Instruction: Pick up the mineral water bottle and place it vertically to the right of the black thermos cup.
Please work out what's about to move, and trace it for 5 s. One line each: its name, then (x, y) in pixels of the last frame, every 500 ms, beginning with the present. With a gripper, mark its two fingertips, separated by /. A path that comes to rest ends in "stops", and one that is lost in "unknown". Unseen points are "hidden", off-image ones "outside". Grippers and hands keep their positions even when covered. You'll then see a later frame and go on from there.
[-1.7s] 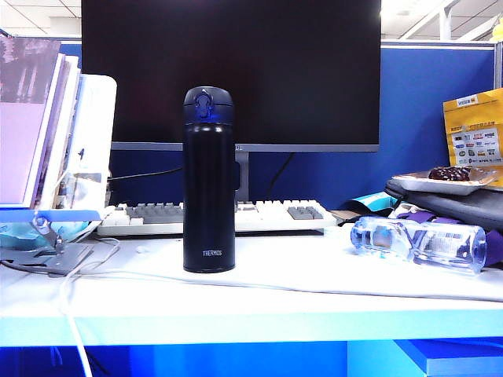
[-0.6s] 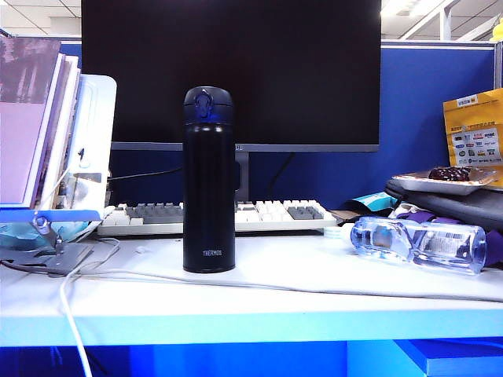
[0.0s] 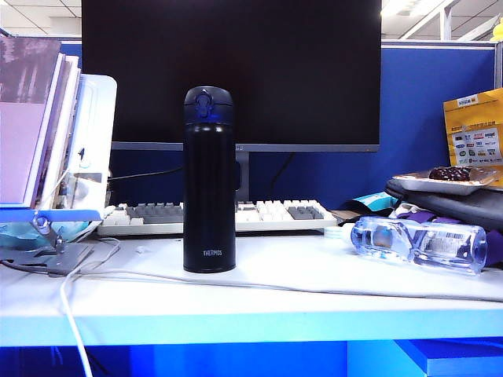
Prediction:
clear mineral water bottle: (417, 244) (417, 244) (417, 244) (417, 244) (417, 244) (417, 244) (419, 244) (424, 241) (411, 220) (373, 136) (348, 19)
robot's right gripper: outside outside outside (402, 56)/(404, 56) (369, 164)/(407, 150) (351, 200)/(388, 182) (359, 242)/(391, 218) (371, 239)/(387, 225) (373, 233)/(387, 222) (329, 143)/(346, 138) outside

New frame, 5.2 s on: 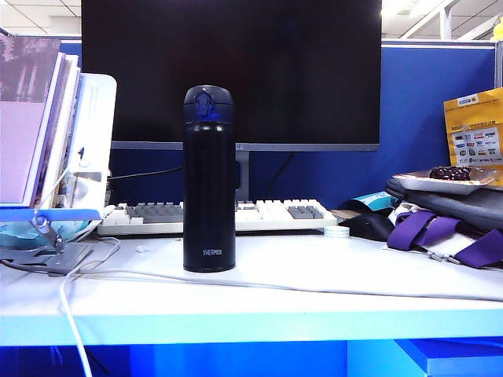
clear mineral water bottle: hidden hidden hidden hidden (362, 36) (323, 102) (285, 159) (276, 183) (268, 196) stops
robot's right gripper: outside outside outside outside outside (311, 54)/(334, 56) (275, 115)/(297, 118) (268, 147)/(291, 150) (257, 155)/(280, 157) (238, 152)/(288, 157) (249, 61)/(301, 69)

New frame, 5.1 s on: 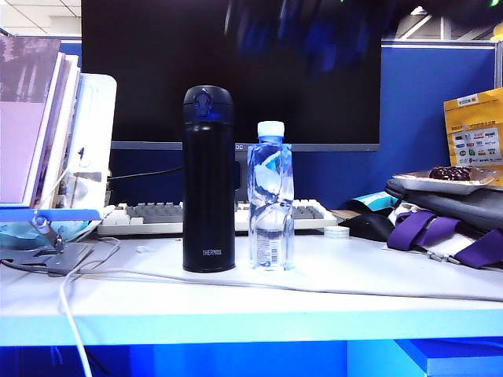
robot's right gripper: (254, 40)/(304, 50) outside outside outside outside outside outside outside outside outside outside

